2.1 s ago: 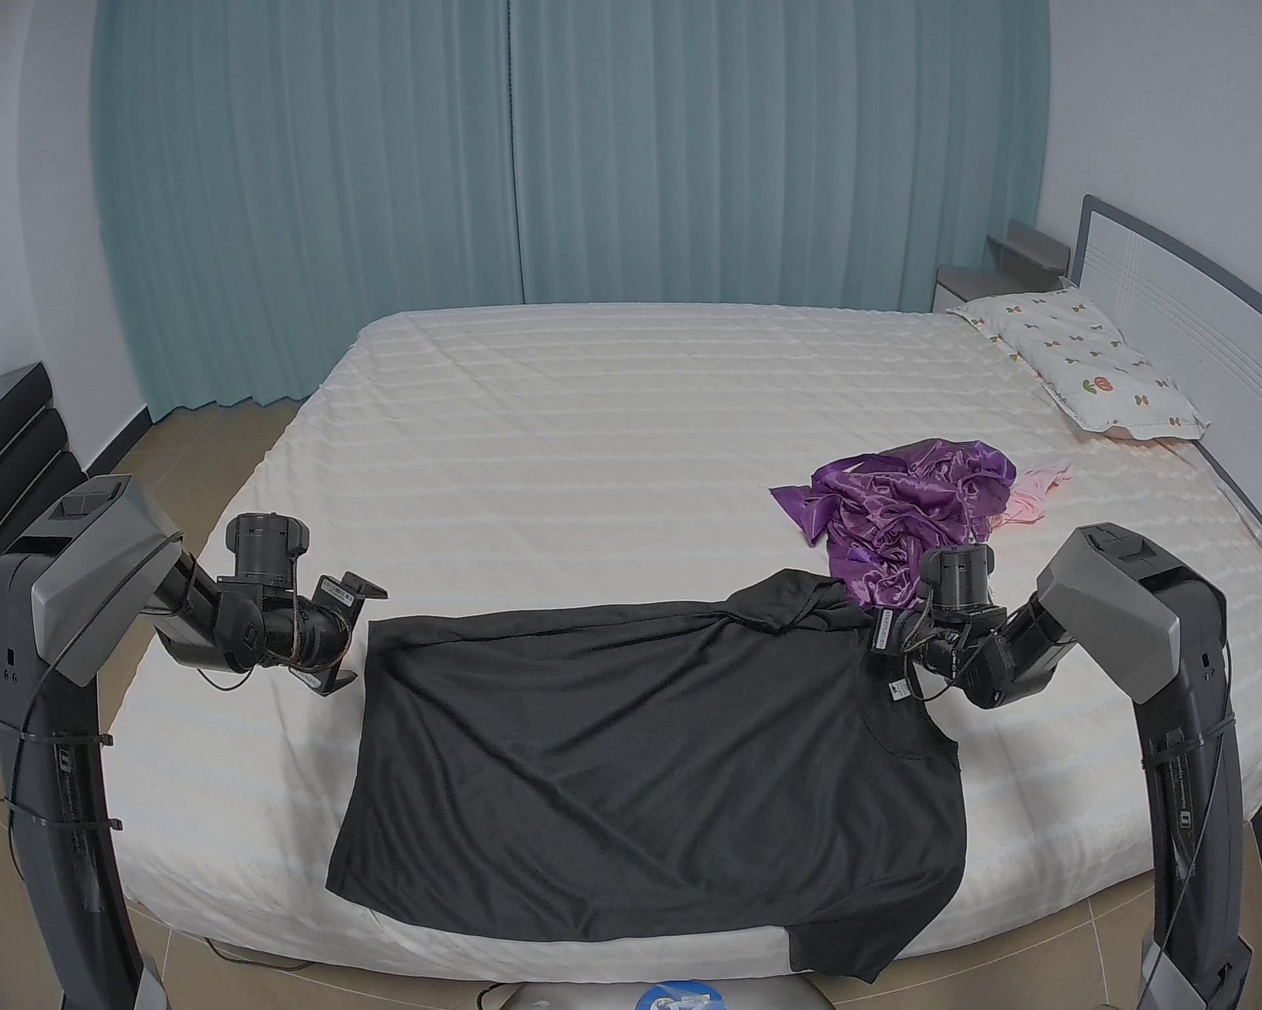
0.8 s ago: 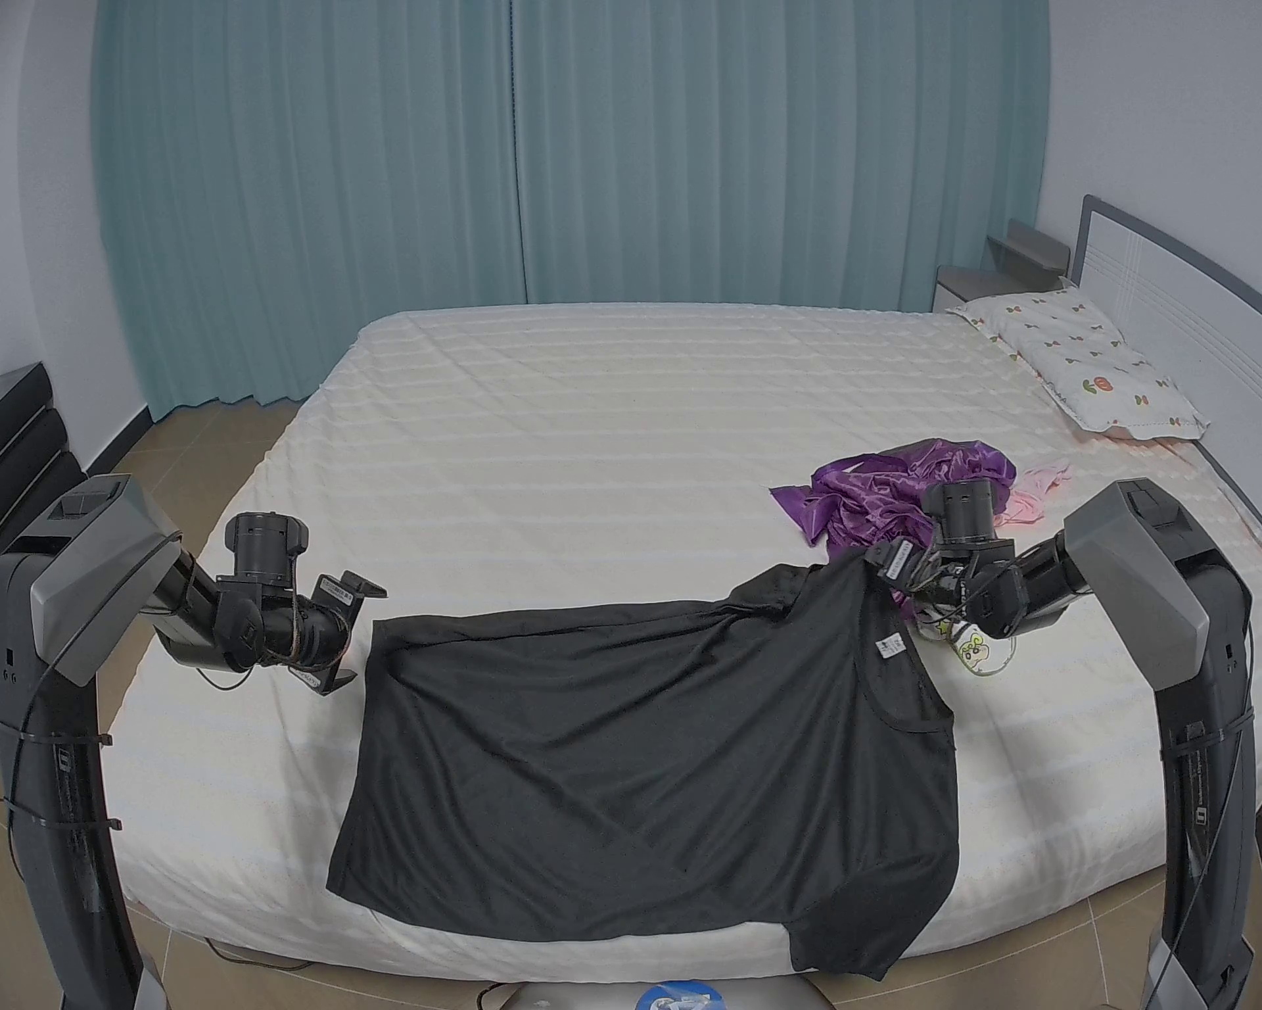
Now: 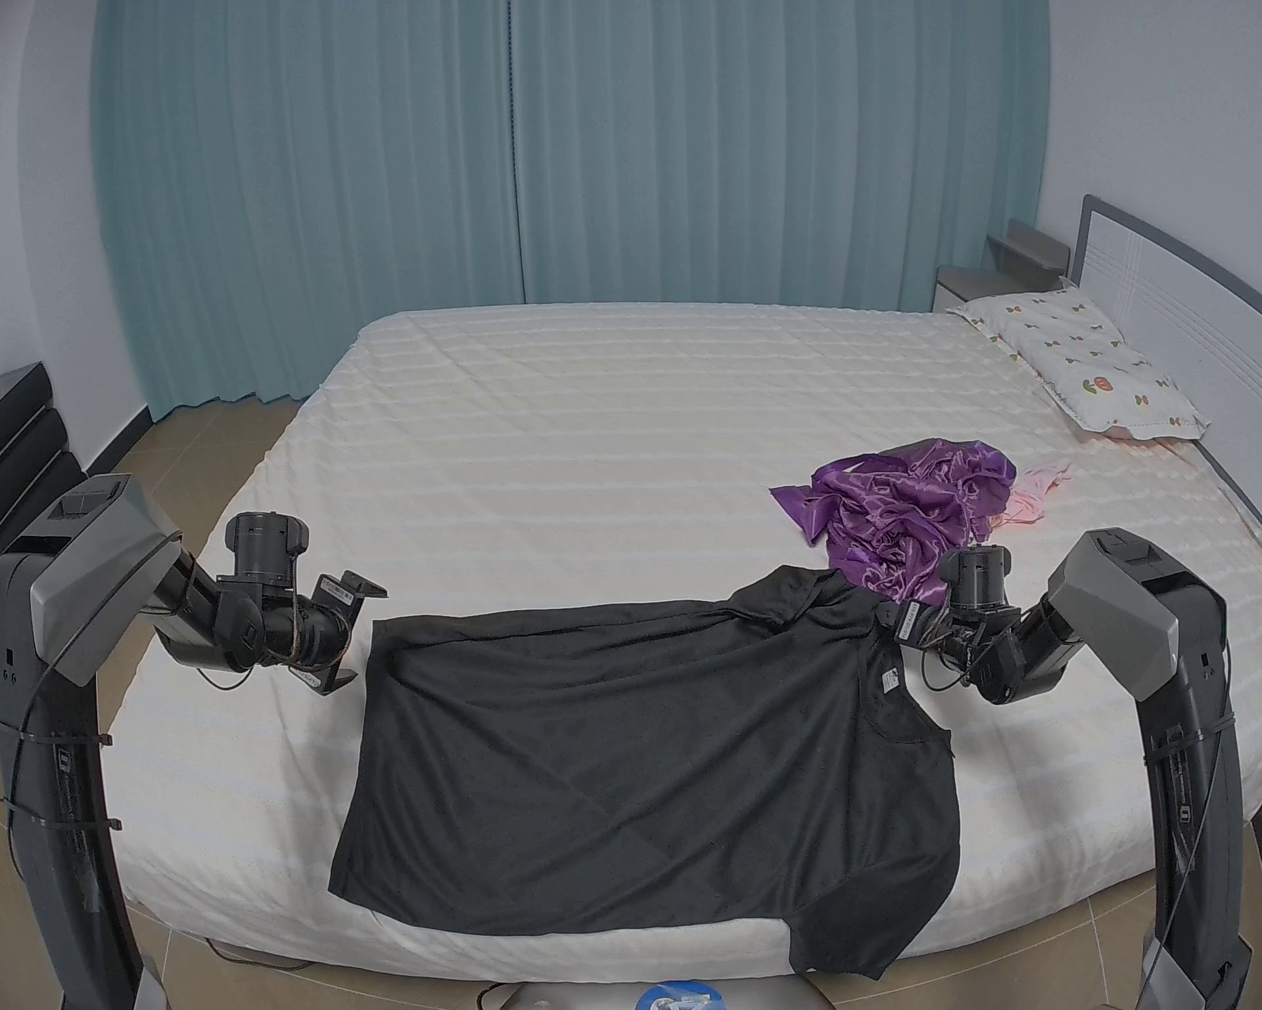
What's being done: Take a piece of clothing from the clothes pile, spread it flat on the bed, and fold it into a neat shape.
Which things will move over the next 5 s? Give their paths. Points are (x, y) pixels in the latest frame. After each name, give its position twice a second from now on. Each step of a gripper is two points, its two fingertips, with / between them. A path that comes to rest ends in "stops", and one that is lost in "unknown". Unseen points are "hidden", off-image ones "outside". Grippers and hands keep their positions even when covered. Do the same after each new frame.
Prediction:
robot's right gripper: (885, 600)/(948, 622) (884, 590)/(945, 615) (808, 547)/(866, 594) (780, 567)/(826, 607) (799, 561)/(801, 563) (805, 548)/(814, 557) (772, 559)/(823, 606) (786, 583)/(795, 592) (805, 519)/(808, 522) (799, 497)/(806, 504) (775, 463)/(829, 504)

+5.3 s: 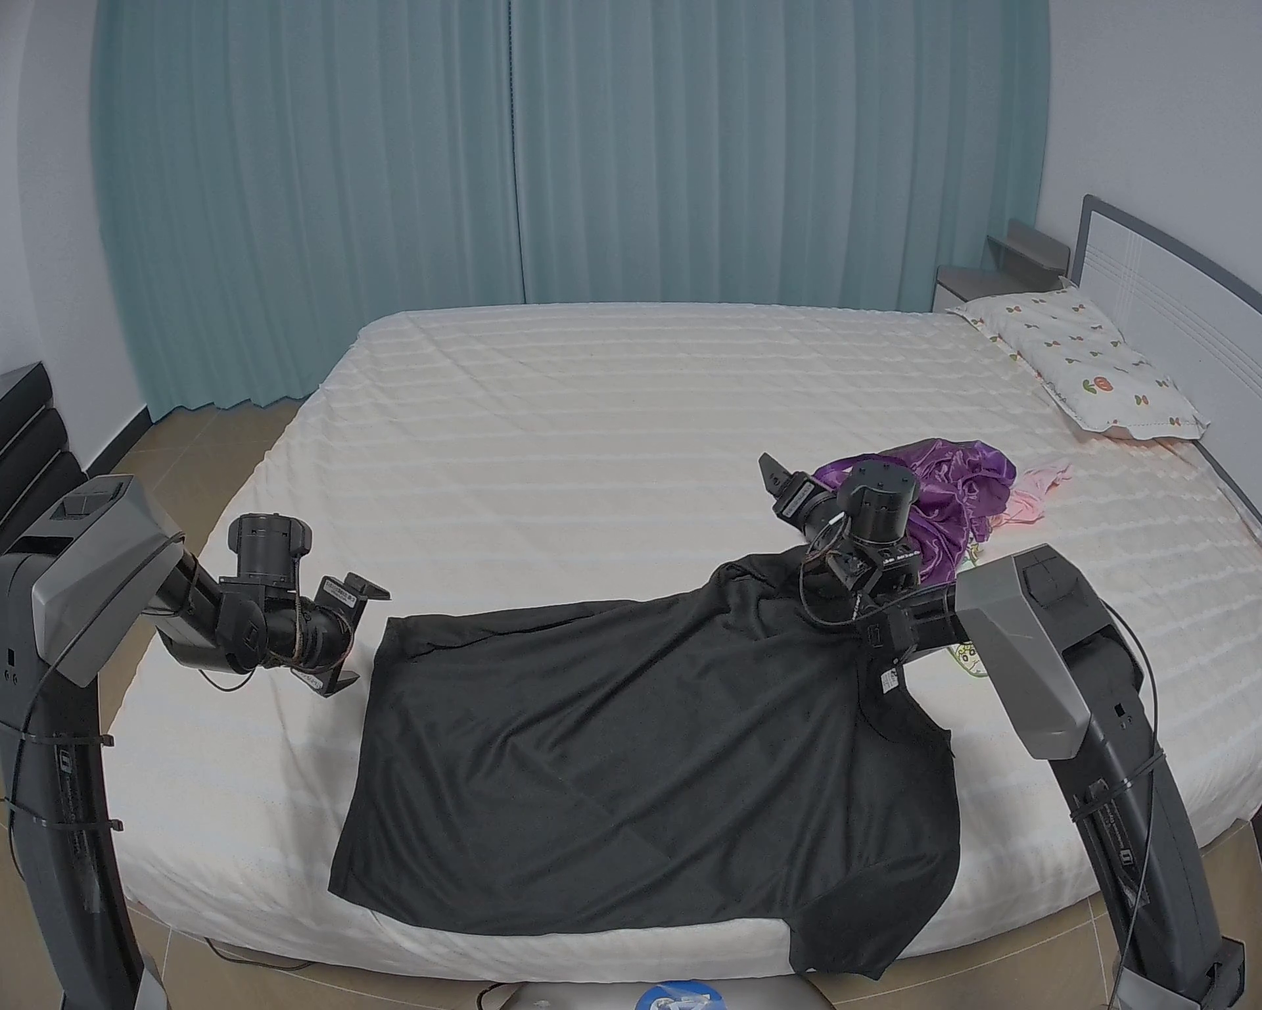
black T-shirt: (678, 755) (678, 755) (678, 738) (677, 720) (674, 702) stops
robot's left gripper: (357, 672)/(386, 597) (356, 674)/(386, 598) (344, 672)/(377, 595) (328, 800)/(381, 739) (326, 829)/(386, 778) (333, 829)/(401, 787) (356, 830)/(403, 805) (359, 836)/(363, 834) (357, 830)/(361, 828) (357, 826)/(361, 824) (354, 813)/(358, 811)
robot's right gripper: (767, 460)/(825, 496) (772, 528)/(834, 560) (823, 599)/(888, 633) (894, 688)/(951, 732) (904, 750)/(957, 792) (905, 756)/(958, 798) (905, 754)/(958, 796) (915, 761)/(967, 801) (906, 773)/(964, 793) (891, 757)/(951, 774) (926, 724)/(929, 725)

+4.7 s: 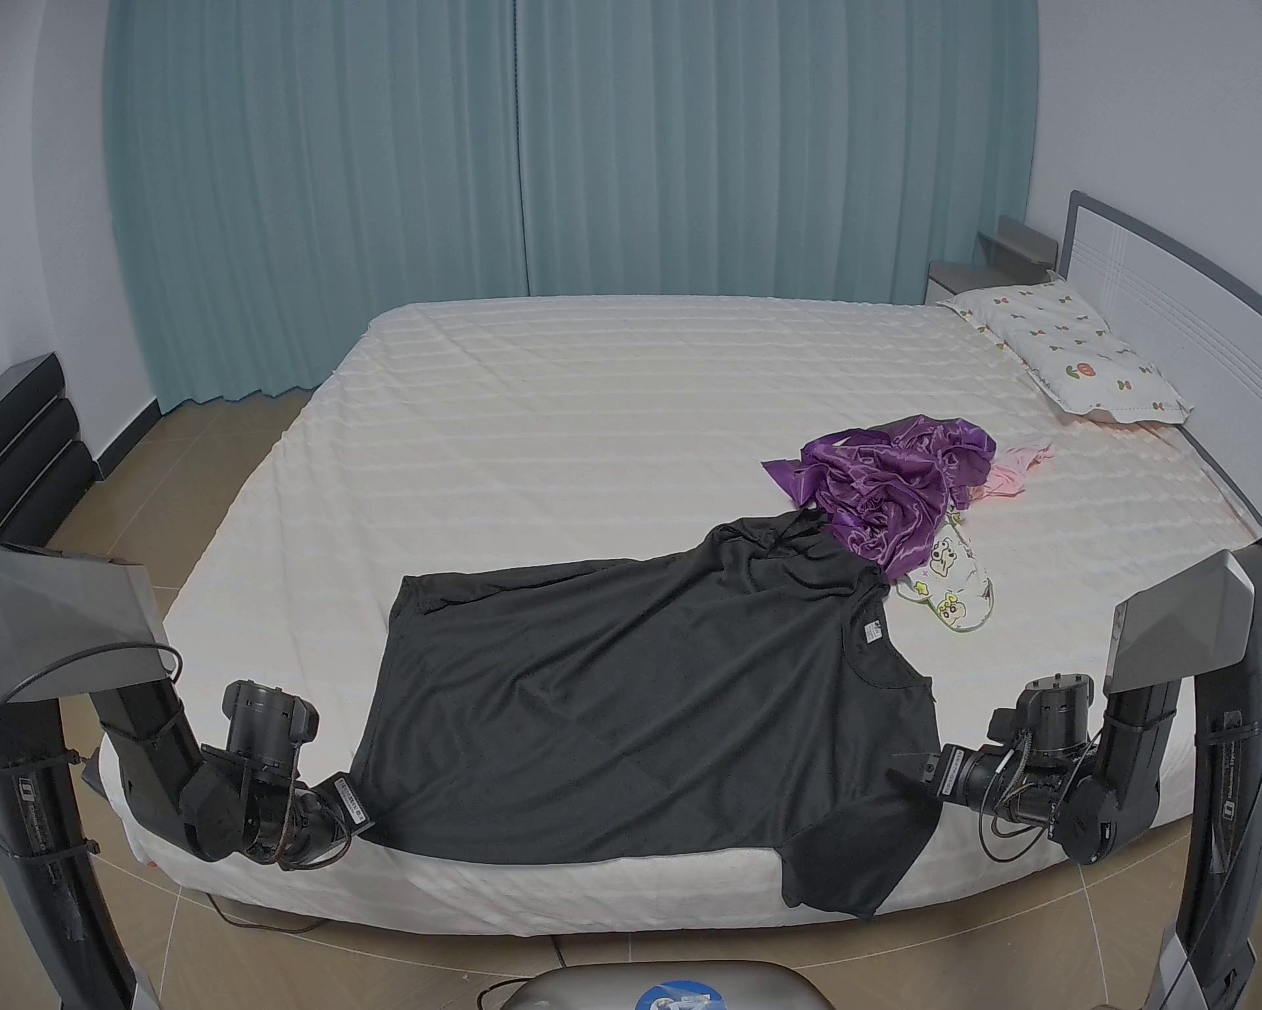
black T-shirt: (672, 704) (672, 696) (670, 695) (668, 694) (668, 694) (670, 694) (676, 694) (683, 703) (687, 722) (689, 731) (690, 740)
robot's left gripper: (357, 825)/(360, 823) (354, 809)/(357, 806) (357, 804)/(360, 802) (362, 805)/(366, 802) (361, 805)/(364, 802) (361, 804)/(364, 801) (353, 814)/(356, 811) (348, 848)/(352, 846) (343, 897)/(348, 897) (336, 924)/(341, 923) (352, 856)/(357, 854)
robot's right gripper: (902, 754)/(940, 765) (924, 703)/(927, 704) (902, 690)/(955, 708) (902, 747)/(955, 751) (877, 763)/(931, 764) (913, 759)/(916, 759) (957, 771)/(959, 771) (995, 796)/(997, 796) (1014, 806)/(1016, 806) (1016, 850)/(1018, 850) (1011, 815)/(1013, 814)

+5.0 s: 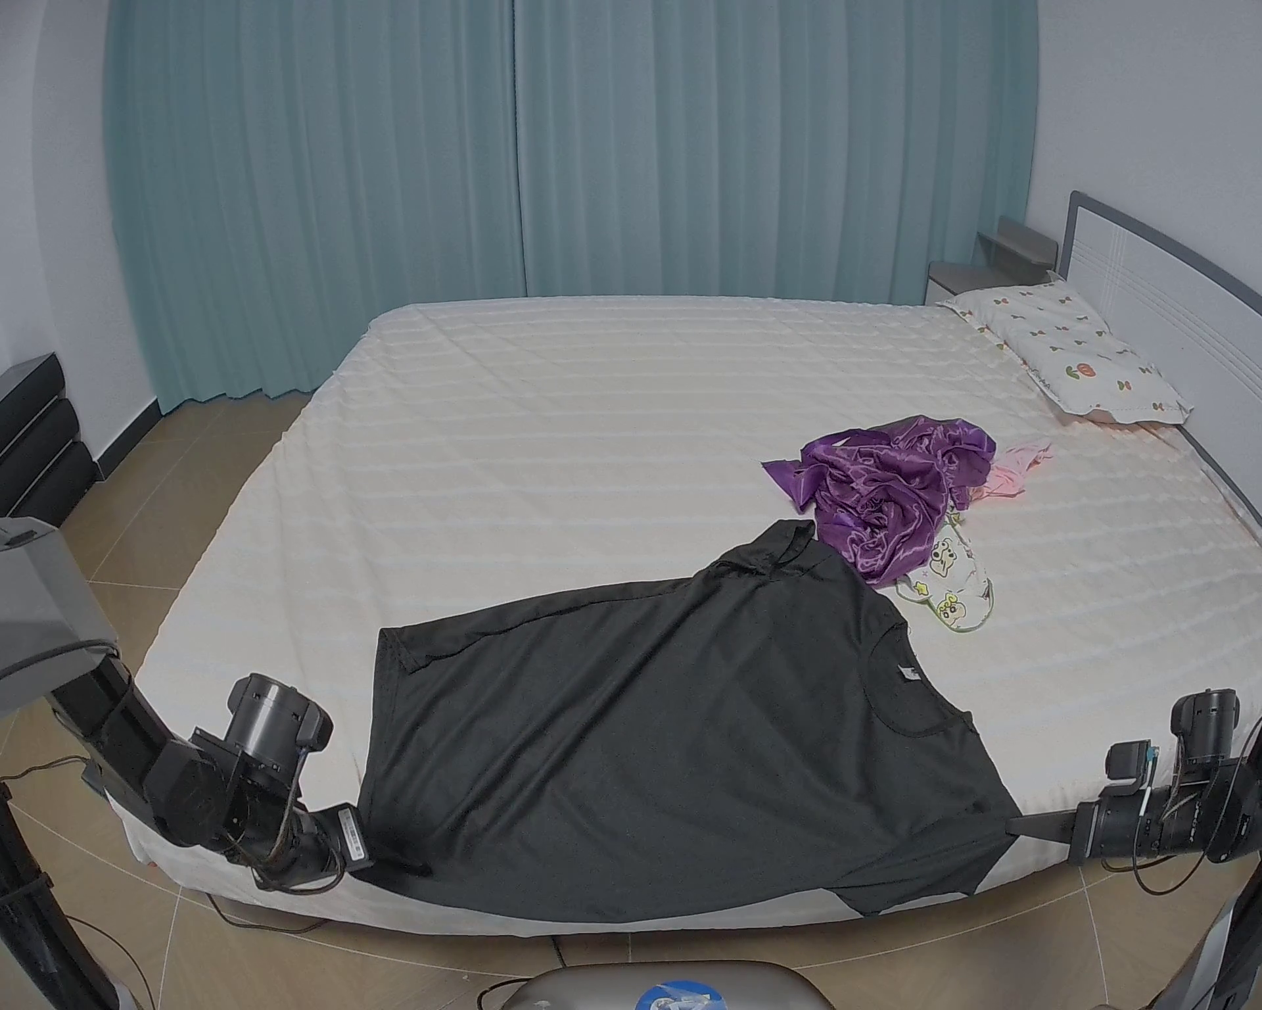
black T-shirt: (690, 740) (688, 726) (686, 712) (684, 698) (683, 698) (682, 698) (682, 698) (682, 698) (682, 698) (684, 712) (685, 727)
robot's left gripper: (352, 856)/(357, 854) (349, 766)/(353, 763) (341, 721)/(345, 717) (323, 726)/(326, 722) (332, 718)/(336, 714) (355, 701)/(358, 698) (370, 703)/(373, 700) (375, 703)/(378, 699) (354, 738)/(409, 676) (338, 756)/(393, 686) (347, 778)/(400, 707)
robot's right gripper: (1011, 815)/(1013, 814) (1005, 746)/(1007, 746) (999, 719)/(1001, 719) (1002, 717)/(1004, 717) (997, 704)/(999, 704) (968, 693)/(970, 693) (948, 687)/(951, 688) (947, 680)/(949, 681) (931, 664)/(966, 684) (982, 636)/(1011, 688) (987, 657)/(1010, 719)

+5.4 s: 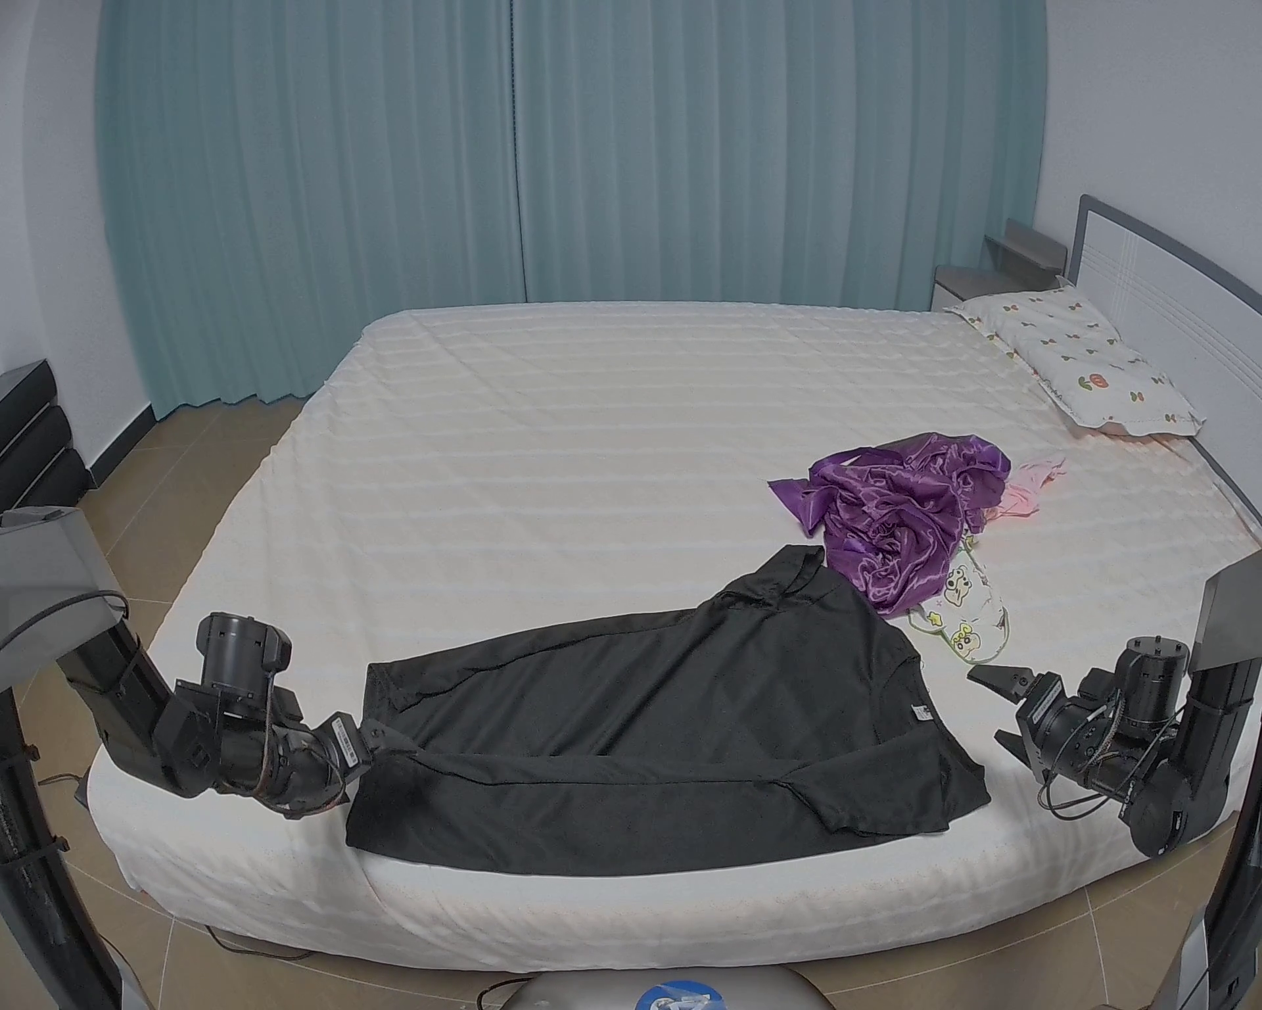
black T-shirt: (686, 738) (686, 738) (684, 738) (682, 740) (682, 740) (684, 765) (686, 792) stops
robot's left gripper: (349, 799)/(415, 756) (357, 821)/(403, 802) (351, 843)/(356, 842) (336, 858)/(365, 849) (318, 847)/(389, 811) (324, 838)/(391, 793) (323, 817)/(387, 766) (347, 737)/(405, 675) (399, 751)/(458, 686) (411, 769)/(476, 709) (412, 757)/(479, 702)
robot's right gripper: (975, 669)/(1000, 730) (972, 671)/(997, 731) (973, 675)/(998, 735) (972, 684)/(998, 745) (963, 710)/(991, 769) (957, 719)/(987, 777) (955, 716)/(985, 773) (945, 713)/(976, 769) stops

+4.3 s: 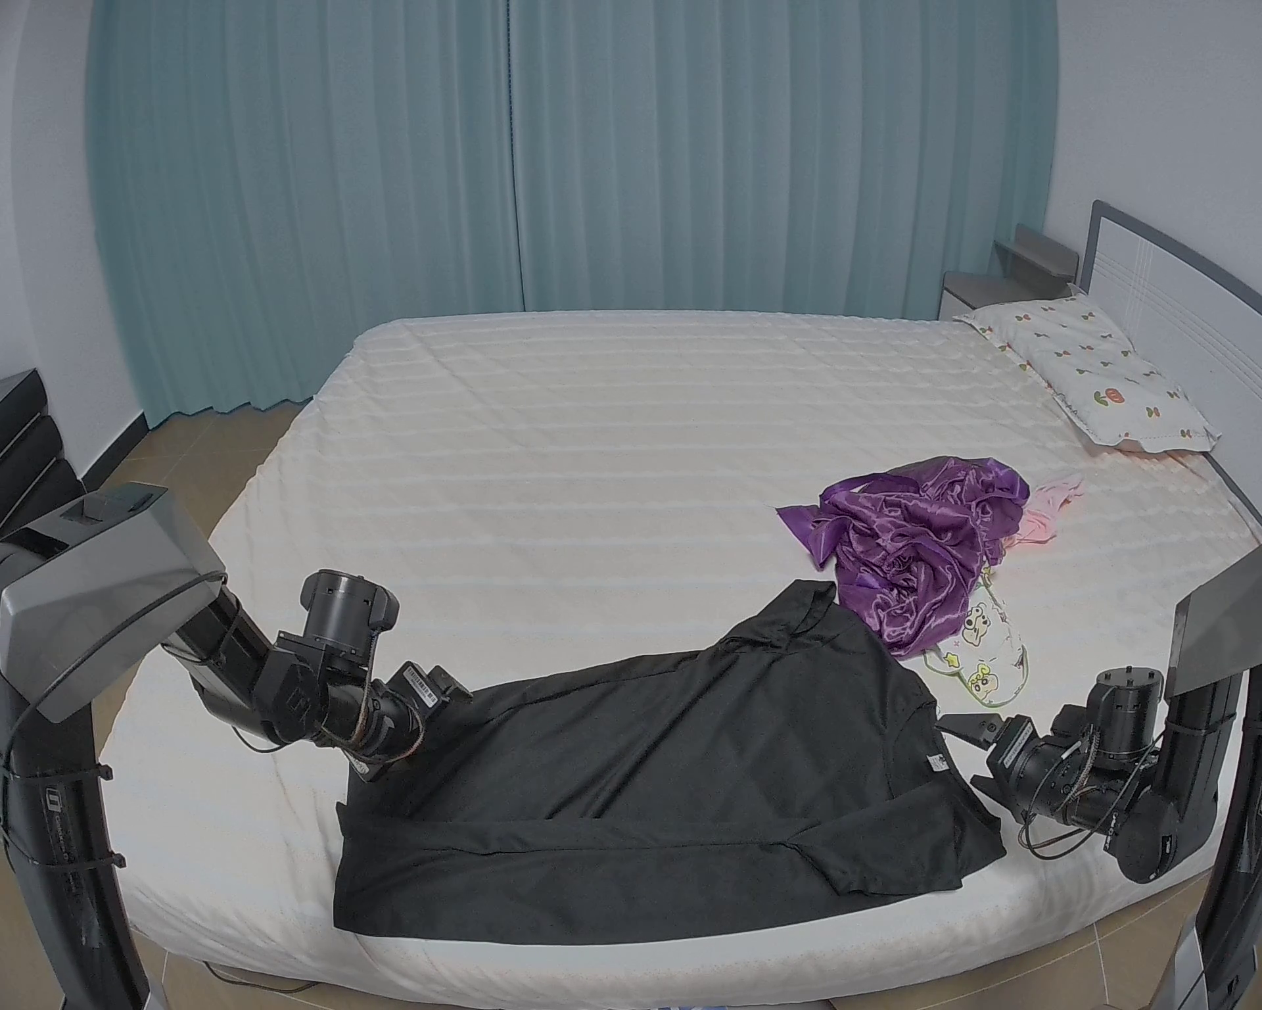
black T-shirt: (686, 793) (683, 791) (680, 789) (647, 777) (647, 777) (647, 777) (647, 772) (647, 752) (647, 745) stops
robot's left gripper: (410, 764)/(471, 701) (418, 777)/(485, 721) (384, 688)/(436, 625) (346, 661)/(390, 597) (367, 654)/(412, 589) (338, 654)/(384, 591) (332, 752)/(379, 686) (318, 816)/(371, 754) (328, 844)/(395, 800) (324, 871)/(396, 835) (343, 847)/(363, 837)
robot's right gripper: (943, 718)/(976, 774) (943, 718)/(975, 774) (943, 719)/(975, 775) (942, 723)/(975, 778) (941, 724)/(974, 780) (941, 727)/(975, 782) (941, 728)/(976, 782) (942, 729)/(976, 783) (943, 729)/(977, 783) (942, 730)/(977, 784) (925, 756)/(968, 802)

